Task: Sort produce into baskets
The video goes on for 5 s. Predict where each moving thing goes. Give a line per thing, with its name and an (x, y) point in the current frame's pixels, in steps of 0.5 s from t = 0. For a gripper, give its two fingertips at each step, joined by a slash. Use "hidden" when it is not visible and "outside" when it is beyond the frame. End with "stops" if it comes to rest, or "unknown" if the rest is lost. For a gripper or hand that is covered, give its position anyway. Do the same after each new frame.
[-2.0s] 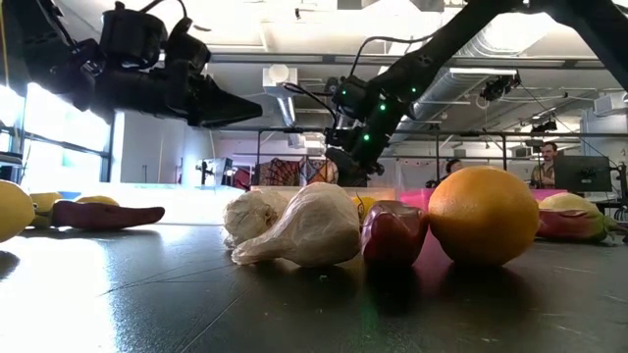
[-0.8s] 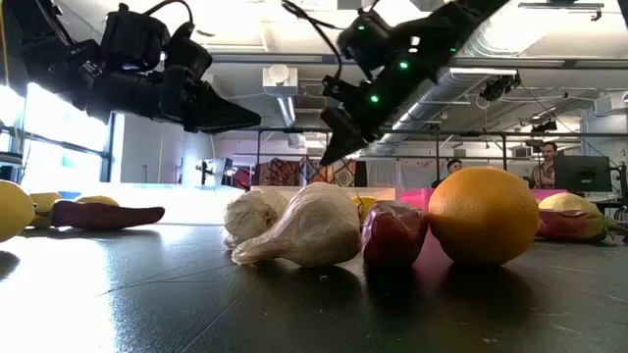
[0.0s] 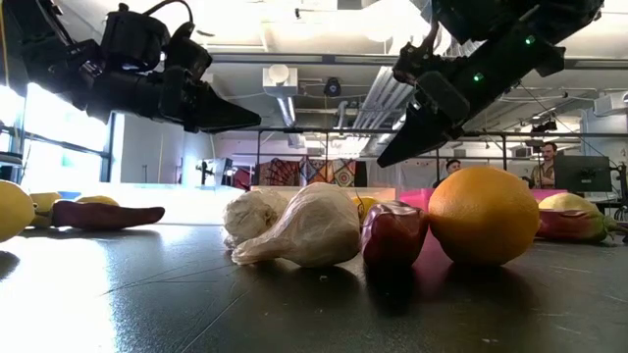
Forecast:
white garlic bulb: (257, 222) (257, 222) (257, 222) (257, 222) (259, 222) (286, 177) (317, 133) hidden hidden hidden hidden
left gripper: (260, 122)/(260, 118) (252, 124)/(254, 120) (234, 110)/(237, 107) (213, 192)/(247, 190) (230, 252)/(274, 235) (266, 199)/(297, 183) (303, 143)/(313, 136) (274, 192)/(283, 190) (274, 194)/(285, 192) (284, 179)/(288, 177) (263, 148)/(266, 146)
right gripper: (378, 165)/(379, 161) (378, 165)/(379, 161) (377, 164)/(378, 160) (377, 163)/(378, 159) (376, 161)/(377, 157) (376, 162)/(377, 158) (376, 161)/(377, 157) (375, 171)/(376, 167) (375, 180)/(376, 176) stops

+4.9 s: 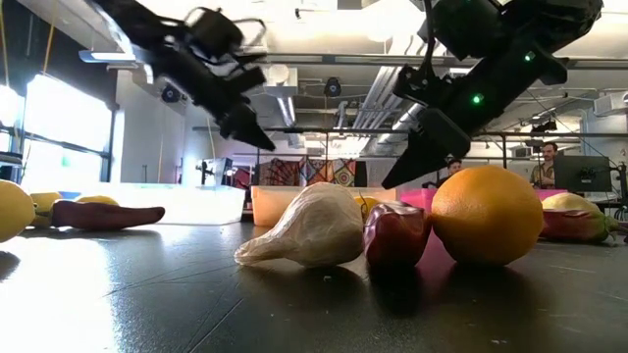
white garlic bulb: hidden hidden hidden hidden hidden hidden hidden hidden (5, 178) (176, 156) (296, 119)
left gripper: (272, 150)/(275, 148) (229, 139)/(232, 136) (165, 144)/(171, 140) (102, 150)/(110, 144) (51, 154)/(61, 147) outside outside outside (12, 182)/(25, 179) (167, 154)/(186, 147) (284, 117)/(294, 119)
right gripper: (383, 187)/(384, 183) (358, 165)/(359, 161) (357, 166)/(358, 162) (357, 167)/(358, 163) (356, 168)/(357, 164) (358, 169)/(359, 165) (358, 169)/(359, 165) (358, 169)/(359, 165) (373, 180)/(374, 176) (362, 151)/(363, 147) (344, 111)/(349, 116)

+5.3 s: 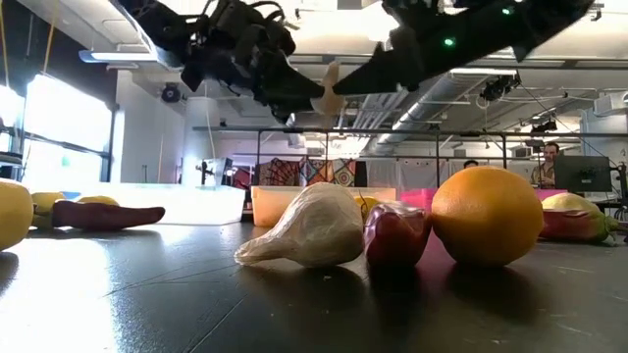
white garlic bulb: (329, 95) (325, 93) (323, 96) (325, 97) (328, 95) (333, 98) (346, 130) (345, 168) hidden hidden hidden
left gripper: (323, 93)/(316, 107) (321, 92)/(315, 106) (320, 94)/(314, 109) (322, 94)/(316, 110) (325, 93)/(319, 108) (322, 107)/(316, 120) (317, 119)/(312, 130) (315, 124)/(311, 133) stops
right gripper: (333, 88)/(341, 93) (321, 76)/(330, 81) (318, 69)/(325, 74) (319, 70)/(325, 74) (320, 74)/(326, 77) (325, 81)/(330, 84) (338, 115)/(344, 117) (334, 159)/(340, 160) (325, 181)/(330, 181) (323, 186)/(330, 187) (326, 171)/(334, 173)

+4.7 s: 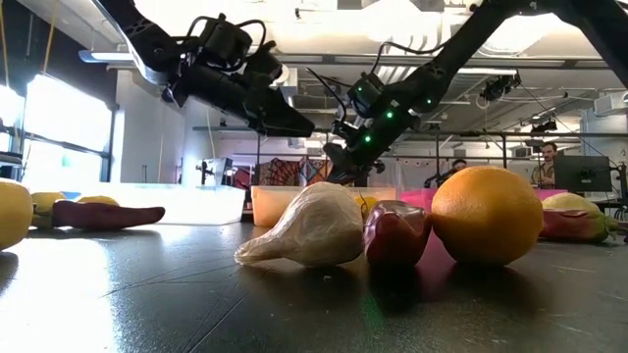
long-stemmed garlic bulb: (311, 230) (311, 230) (311, 230) (311, 230) (311, 230) (311, 230) (311, 230) (304, 221) (292, 205) (309, 188) (334, 171)
left gripper: (314, 126)/(310, 135) (314, 127)/(310, 135) (314, 127)/(310, 135) (310, 133)/(308, 141) (304, 145)/(301, 150) (303, 146)/(300, 151) (302, 147)/(300, 152) (302, 147)/(299, 153) (302, 148)/(299, 154) (296, 130)/(293, 137) (288, 107)/(285, 116)
right gripper: (322, 186)/(331, 187) (329, 161)/(337, 163) (337, 136)/(342, 140) (337, 120)/(344, 125) (328, 133)/(337, 137) (320, 156)/(331, 159) (319, 182)/(337, 185) (313, 191)/(332, 191) (306, 188)/(319, 183) (320, 177)/(331, 173) (340, 165)/(348, 162)

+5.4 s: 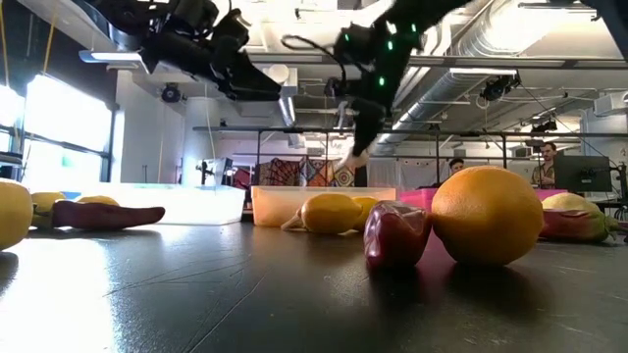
long-stemmed garlic bulb: (354, 158) (358, 180) hidden hidden hidden hidden hidden hidden hidden hidden hidden
white garlic bulb: (304, 219) (304, 219) (304, 219) (304, 219) (304, 219) (304, 219) (304, 219) (304, 219) (303, 217) (317, 167) hidden
left gripper: (282, 88)/(279, 99) (285, 83)/(283, 95) (293, 76)/(293, 88) (303, 65)/(308, 79) (293, 79)/(296, 87) (283, 93)/(284, 97) (271, 112)/(271, 118) stops
right gripper: (355, 155)/(362, 153) (358, 181)/(366, 178) (358, 197)/(368, 195) (352, 195)/(365, 193) (339, 178)/(347, 177) (324, 170)/(331, 169) (307, 193)/(317, 192) (307, 214)/(321, 211) (308, 216)/(320, 214) (318, 166)/(329, 163) (343, 188)/(351, 186)

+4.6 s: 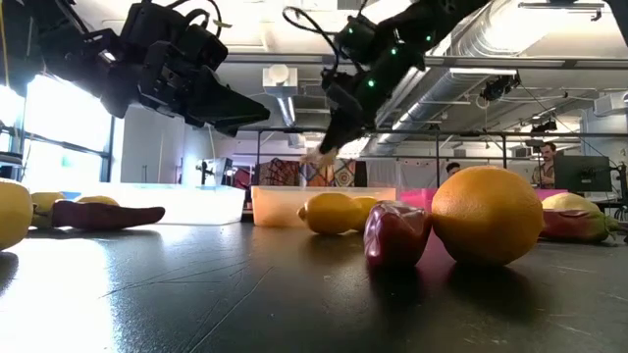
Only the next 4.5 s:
left gripper: (269, 112)/(269, 118) (269, 111)/(269, 117) (269, 111)/(269, 117) (268, 113)/(268, 119) (268, 120)/(268, 126) (269, 120)/(268, 126) (290, 82)/(291, 90) (296, 72)/(297, 81) stops
right gripper: (321, 153)/(331, 150) (348, 197)/(356, 195) (355, 201)/(364, 199) (357, 203)/(371, 201) (351, 162)/(357, 160) (372, 137)/(376, 138) (405, 122)/(408, 124) (406, 110)/(409, 113) stops

